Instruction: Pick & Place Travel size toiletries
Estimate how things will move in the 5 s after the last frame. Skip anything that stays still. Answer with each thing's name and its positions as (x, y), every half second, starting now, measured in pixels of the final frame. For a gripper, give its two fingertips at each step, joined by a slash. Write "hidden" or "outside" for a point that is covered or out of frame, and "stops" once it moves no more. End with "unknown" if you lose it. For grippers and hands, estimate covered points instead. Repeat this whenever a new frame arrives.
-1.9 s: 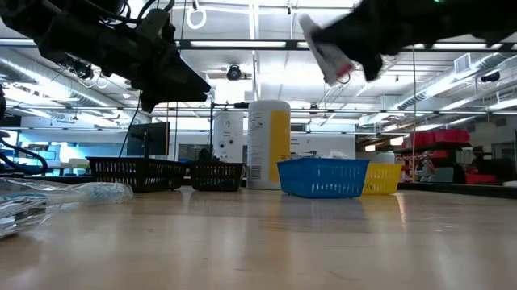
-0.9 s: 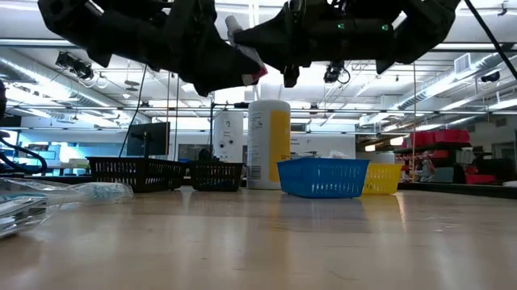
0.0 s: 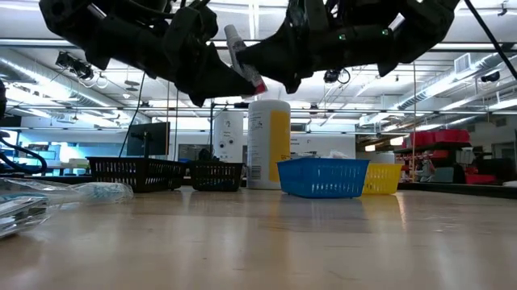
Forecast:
white and red toothpaste tube: (245, 62) (214, 84) hidden hidden hidden hidden hidden hidden hidden hidden hidden
clear packet of cotton swabs: (15, 215) (15, 215) (15, 215) (15, 215) (15, 215) (15, 215) (15, 215) (14, 216) (12, 216) (7, 215) (78, 213)
robot's left gripper: (254, 90)/(254, 90) (232, 113)/(232, 113) (150, 151)/(151, 151) (136, 159)/(140, 159) (174, 118)/(180, 115) (164, 111)/(167, 103) (142, 108)/(120, 96) (57, 166)/outside (83, 197)/outside (61, 214)/outside (59, 220)/(29, 228)
robot's right gripper: (237, 59)/(238, 66) (258, 118)/(263, 122) (263, 126)/(267, 132) (264, 127)/(267, 132) (264, 128)/(269, 135) (266, 131)/(271, 137) (265, 127)/(271, 136) (274, 105)/(275, 120) (278, 92)/(278, 108) stops

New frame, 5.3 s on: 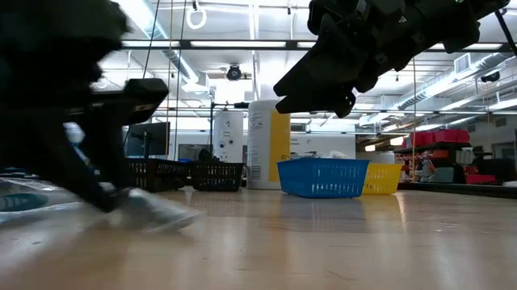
clear packet of cotton swabs: (153, 210) (192, 177) (230, 144) (268, 111) (280, 115) (291, 118) (248, 156) (192, 201) stops
robot's left gripper: (128, 200)/(110, 209) (182, 178)/(177, 183) (208, 154)/(206, 157) (228, 130)/(226, 131) (241, 131)/(241, 132) (256, 117)/(257, 116) (264, 101)/(266, 100) (226, 160)/(221, 160) (207, 191)/(194, 194) (202, 195)/(193, 197) (199, 195)/(190, 197)
robot's right gripper: (276, 93)/(278, 109) (286, 98)/(284, 111) (298, 99)/(292, 112) (298, 99)/(291, 111) (286, 87)/(283, 100) (296, 114)/(294, 120) (295, 117)/(295, 118) (296, 115)/(295, 118) (289, 112)/(289, 123) stops

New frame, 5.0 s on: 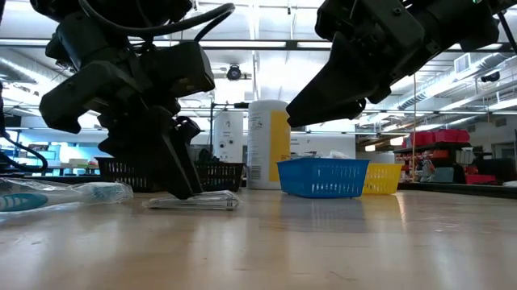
clear packet of cotton swabs: (192, 201) (190, 198) (231, 160) (267, 125) (281, 111) (285, 116) (313, 126) (317, 158) hidden hidden hidden
robot's left gripper: (199, 195)/(190, 197) (187, 207)/(178, 210) (233, 168)/(231, 170) (263, 129)/(263, 131) (276, 107)/(276, 109) (271, 113)/(273, 116) (264, 128)/(270, 133) (264, 137)/(273, 138) (227, 148)/(236, 146) (110, 159)/(126, 153) (36, 211)/(53, 208)
robot's right gripper: (289, 114)/(289, 123) (289, 113)/(289, 123) (283, 110)/(286, 122) (283, 119)/(288, 131) (270, 108)/(276, 120) (274, 118)/(276, 122) (310, 125)/(314, 126) (311, 158)/(316, 158) (296, 153)/(306, 152) (293, 152)/(302, 151) (267, 117)/(275, 122)

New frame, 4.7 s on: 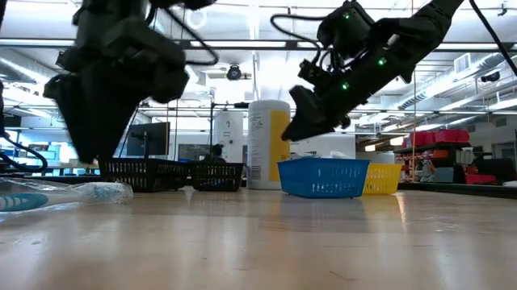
toothbrush in clear wrapper: (50, 196) (62, 194) (139, 128) (224, 61) (254, 58) (286, 63) (321, 93) (347, 125) (346, 147) (346, 151) (342, 144)
robot's left gripper: (89, 163)/(107, 158) (39, 216)/(49, 216) (173, 121)/(175, 120) (255, 31)/(256, 30) (287, 44)/(288, 43) (278, 55)/(281, 52) (245, 88)/(254, 86) (240, 92)/(248, 92) stops
robot's right gripper: (284, 140)/(293, 141) (263, 114)/(270, 120) (259, 105)/(262, 113) (261, 59)/(261, 73) (257, 54)/(259, 62) (262, 73)/(263, 74) (301, 86)/(302, 87) (339, 137)/(341, 138) (331, 155)/(337, 156) (333, 153)/(337, 153) (334, 151)/(334, 151)

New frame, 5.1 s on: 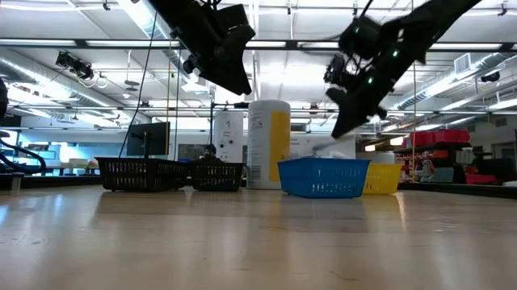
toothbrush in clear wrapper: (341, 143) (354, 122) (361, 144) (366, 156) (366, 160) stops
robot's left gripper: (241, 93)/(249, 93) (241, 93)/(249, 93) (241, 94)/(249, 93) (241, 94)/(249, 93) (241, 94)/(249, 93) (224, 92)/(228, 92) (165, 73)/(165, 73) (149, 82)/(149, 81) (140, 79)/(140, 79) (137, 72)/(136, 71) (137, 72)/(137, 71)
robot's right gripper: (334, 140)/(334, 140) (362, 112)/(363, 112) (370, 141)/(370, 141) (367, 154)/(368, 154) (367, 157)/(373, 157) (326, 101)/(331, 105) (340, 73)/(341, 73) (363, 73)/(363, 73) (380, 67)/(380, 67) (396, 73)/(396, 73) (398, 88)/(398, 88)

